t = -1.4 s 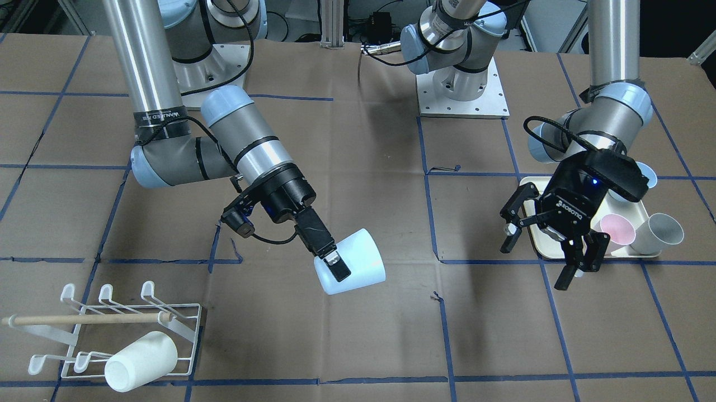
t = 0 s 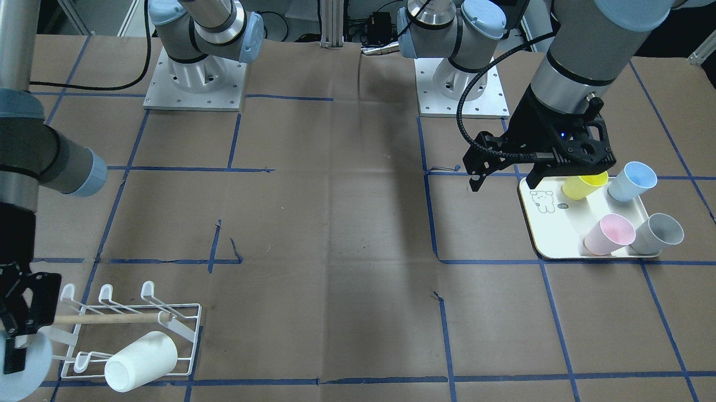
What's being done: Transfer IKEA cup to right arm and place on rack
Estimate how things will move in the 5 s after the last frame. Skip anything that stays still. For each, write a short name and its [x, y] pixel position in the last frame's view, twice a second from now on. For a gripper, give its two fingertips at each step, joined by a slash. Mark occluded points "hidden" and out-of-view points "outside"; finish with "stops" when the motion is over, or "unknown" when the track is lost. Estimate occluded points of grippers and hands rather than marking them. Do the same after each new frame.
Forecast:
light blue cup: [20, 369] [7, 376] [8, 375] [20, 369] [31, 365] [40, 364] [50, 363] [53, 367] stops
robot's left gripper: [527, 188]/[476, 190] [530, 150]/[478, 155] [527, 150]/[476, 156] [509, 156]/[458, 161] stops
robot's right gripper: [15, 370]/outside outside [6, 389]/outside [25, 381]/outside [37, 375]/outside [37, 369]/outside [23, 356]/outside [48, 335]/outside [133, 277]/[65, 275] [203, 183]/[143, 179] [220, 135]/[162, 132]

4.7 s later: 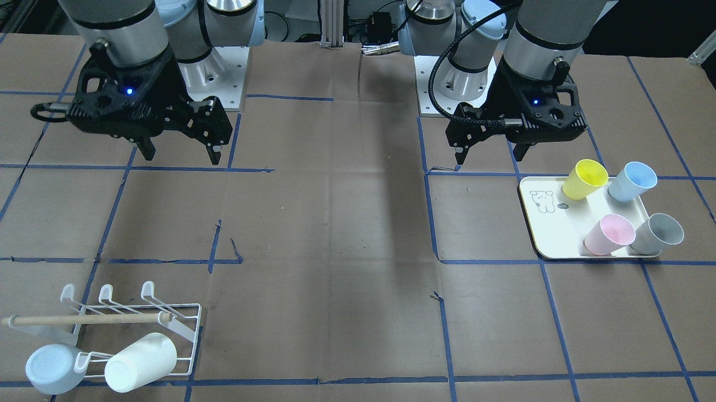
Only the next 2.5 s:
robot's right gripper: [214, 162]/[155, 158] [220, 132]/[163, 129] stops

